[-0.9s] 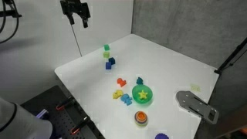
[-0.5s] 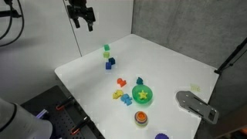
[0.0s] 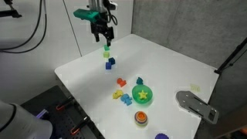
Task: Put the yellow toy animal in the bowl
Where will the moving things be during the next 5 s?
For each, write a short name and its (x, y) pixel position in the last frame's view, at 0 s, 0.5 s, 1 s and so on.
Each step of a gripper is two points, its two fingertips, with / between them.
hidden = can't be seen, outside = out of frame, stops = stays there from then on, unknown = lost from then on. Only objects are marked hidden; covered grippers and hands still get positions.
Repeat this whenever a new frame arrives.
yellow toy animal: (118, 94) (118, 94) (118, 94) (118, 94) (118, 94) (118, 94) (118, 93) (125, 84) (133, 86) (137, 95) (137, 95)
gripper: (108, 46)/(98, 42) (119, 64)/(110, 59) (123, 82)/(116, 75) (120, 94)/(115, 87) (118, 96)/(114, 89) (117, 99)/(113, 92) (117, 96)/(115, 93) (122, 87)/(120, 84) (136, 85)/(133, 82) (142, 83)/(135, 77) (137, 72)/(129, 66)

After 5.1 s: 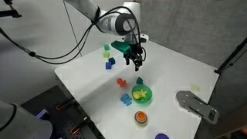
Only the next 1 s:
gripper: (136, 71)/(128, 65) (125, 61)/(115, 55) (113, 49)/(104, 43)

